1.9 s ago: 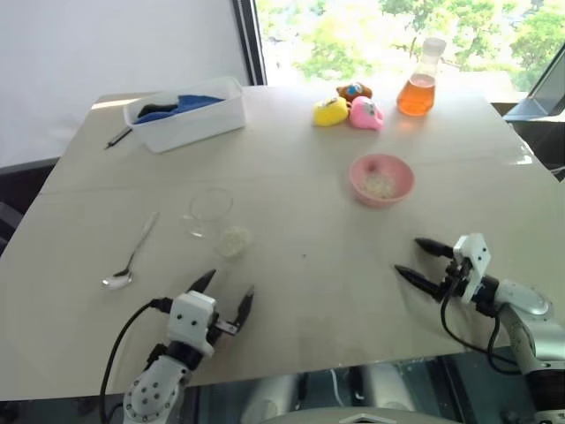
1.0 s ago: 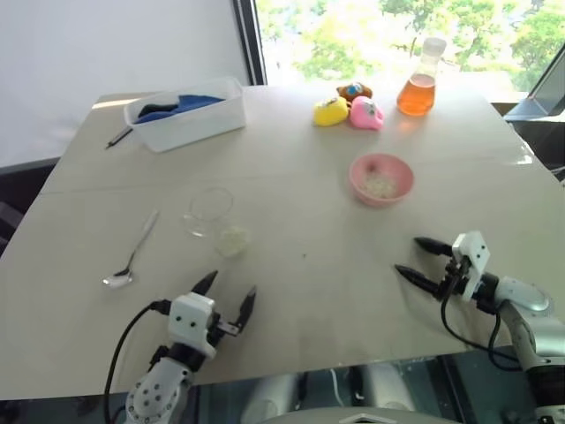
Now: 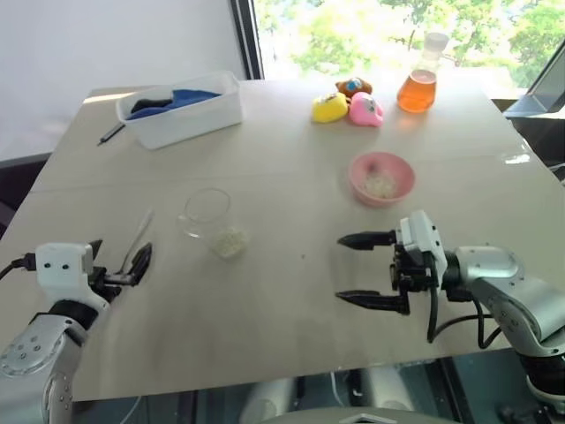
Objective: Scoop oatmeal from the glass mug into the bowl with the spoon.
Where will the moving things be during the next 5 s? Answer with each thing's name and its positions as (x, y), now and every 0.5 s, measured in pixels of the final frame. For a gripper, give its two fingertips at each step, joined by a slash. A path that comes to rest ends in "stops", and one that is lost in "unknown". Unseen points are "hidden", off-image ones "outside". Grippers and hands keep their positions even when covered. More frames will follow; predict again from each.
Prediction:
metal spoon: (132, 254) (132, 254) (130, 256) (125, 253) (119, 191) (252, 202) (295, 220) (298, 222) (297, 220) (302, 209) (309, 198)
left gripper: (102, 239)/(150, 243) (117, 254)/(157, 254) (127, 263)/(134, 264) (125, 263)/(132, 264) (119, 206)/(127, 207) (241, 216)/(246, 219) (280, 229)/(284, 233) (286, 229)/(289, 233) (288, 228)/(291, 232) (277, 227)/(294, 242) (232, 246)/(262, 263)
right gripper: (336, 241)/(335, 294) (332, 238)/(328, 291) (336, 239)/(330, 289) (339, 237)/(334, 286) (341, 229)/(334, 274) (343, 176)/(330, 204) (317, 185)/(304, 211) (306, 191)/(300, 203) (303, 189)/(300, 194) (308, 178)/(306, 182) (317, 167)/(315, 171)

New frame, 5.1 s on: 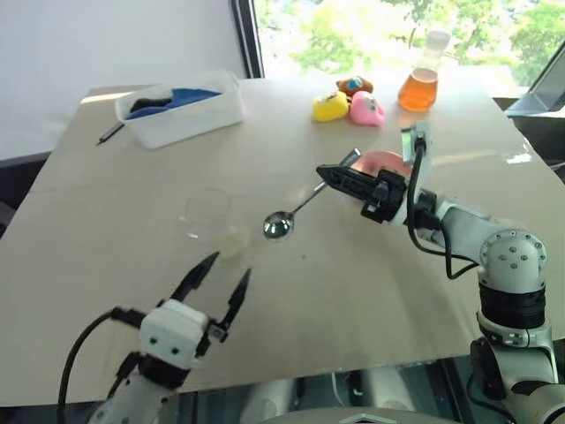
metal spoon: (310, 197) (329, 194) (338, 188) (338, 187) (339, 185) (339, 184) (319, 181) (296, 181) (294, 194) (312, 170) (325, 154)
glass mug with oatmeal: (217, 223) (217, 223) (217, 223) (218, 221) (220, 220) (222, 218) (249, 209) (282, 198) (288, 200) (290, 202) (290, 195)
left gripper: (219, 252)/(251, 269) (141, 242)/(180, 246) (163, 230)/(193, 236) (171, 216)/(194, 222) (180, 207)/(195, 212) (189, 198)/(195, 202) (219, 185)/(225, 190) (254, 172)/(260, 177) (266, 171)/(270, 177) (271, 170)/(275, 176) (267, 167)/(273, 171)
right gripper: (319, 166)/(316, 170) (336, 168)/(334, 171) (345, 162)/(343, 164) (345, 160)/(343, 163) (346, 159)/(343, 162) (346, 158)/(343, 161) (321, 156)/(318, 160) (291, 158)/(288, 164) (289, 176)/(285, 181) (313, 143)/(311, 147) (333, 126)/(329, 129)

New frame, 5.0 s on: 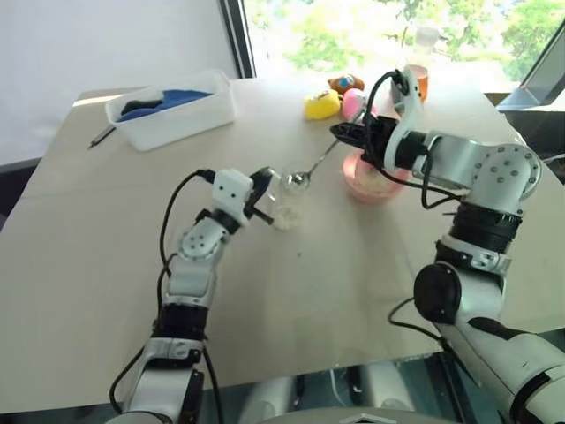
metal spoon: (325, 154) (343, 142) (349, 138) (358, 136) (383, 139) (409, 142) (377, 122) (343, 101) (327, 141) (303, 187) (297, 184)
glass mug with oatmeal: (290, 195) (297, 187) (299, 183) (299, 181) (296, 182) (292, 182) (293, 183) (295, 185) (295, 185) (293, 186) (290, 185)
left gripper: (267, 167)/(273, 171) (273, 160)/(277, 164) (274, 157)/(279, 161) (275, 155)/(280, 159) (270, 155)/(275, 160) (266, 155)/(271, 161) (266, 158)/(272, 164) (267, 162)/(273, 167) (267, 163)/(272, 168) (266, 164)/(271, 170) (260, 165)/(276, 178)
right gripper: (333, 126)/(329, 129) (360, 114)/(357, 117) (368, 113)/(364, 117) (377, 114)/(374, 117) (400, 117)/(396, 120) (423, 120)/(419, 124) (388, 93)/(385, 97) (353, 69)/(350, 72) (328, 118)/(325, 121) (336, 116)/(307, 125) (361, 89)/(331, 93)

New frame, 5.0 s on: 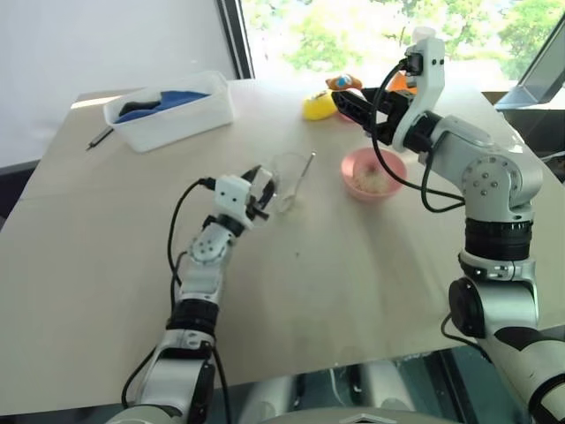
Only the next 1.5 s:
left gripper: (260, 165)/(276, 178) (246, 170)/(279, 185) (215, 191)/(254, 208) (214, 255)/(252, 271)
right gripper: (361, 89)/(331, 93) (362, 89)/(332, 93) (407, 166)/(382, 182) (420, 237)/(397, 257)

